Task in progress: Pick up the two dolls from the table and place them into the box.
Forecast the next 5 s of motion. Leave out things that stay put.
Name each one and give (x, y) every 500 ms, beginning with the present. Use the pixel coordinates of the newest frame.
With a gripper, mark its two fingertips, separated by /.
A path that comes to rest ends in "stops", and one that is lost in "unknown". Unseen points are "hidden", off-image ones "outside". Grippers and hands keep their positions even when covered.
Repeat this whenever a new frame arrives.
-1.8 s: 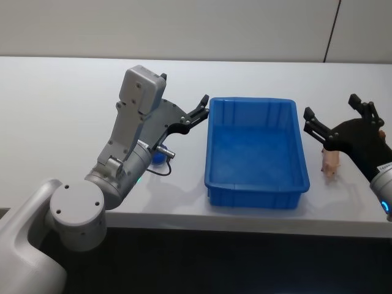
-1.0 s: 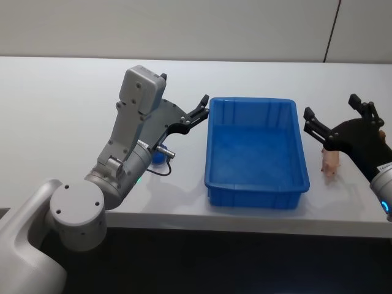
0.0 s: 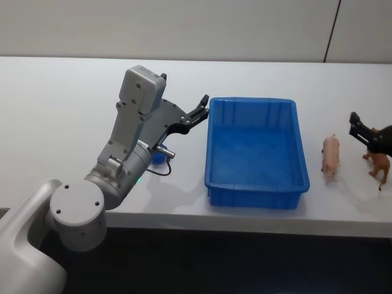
brown toy lion: (378, 154) (378, 154) (378, 154) (378, 154) (379, 153) (380, 141) (366, 122) (328, 112) (285, 123) (255, 140) (246, 141)
right gripper: (353, 114)/(391, 103) (360, 132)/(391, 122) (366, 151)/(391, 141) (370, 163)/(391, 154) (374, 163)/(391, 155) (376, 151)/(391, 145) (361, 135)/(378, 128) (327, 127)/(344, 119) (297, 123)/(317, 114) (293, 122)/(323, 108) (305, 125)/(344, 110)

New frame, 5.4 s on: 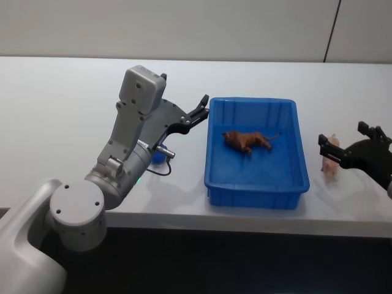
pink toy pig: (331, 157) (331, 157) (331, 155) (331, 152) (331, 149) (317, 130) (302, 111) (284, 119) (265, 160) stops
right gripper: (322, 137)/(361, 124) (321, 155)/(360, 144) (322, 158)/(355, 149) (323, 157)/(349, 150) (325, 156)/(342, 151) (311, 138)/(329, 132) (298, 120)/(316, 112) (281, 111)/(304, 100) (270, 113)/(303, 96) (294, 104)/(333, 86) (317, 104)/(358, 87)

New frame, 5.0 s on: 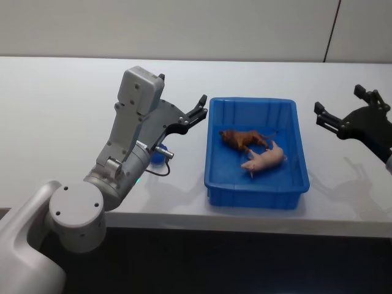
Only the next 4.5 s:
blue knobbed toy: (156, 151) (156, 151) (156, 151) (156, 151) (156, 151) (157, 146) (159, 141) (165, 130) (202, 108) (227, 137)
left gripper: (162, 75)/(205, 96) (143, 88)/(186, 107) (140, 113)/(179, 129) (139, 129)/(174, 144) (138, 137)/(171, 152) (142, 134)/(172, 146) (146, 131)/(173, 141) (154, 123)/(179, 130) (191, 100)/(217, 108) (222, 86)/(252, 102)
right gripper: (317, 104)/(358, 87) (325, 105)/(366, 88) stops

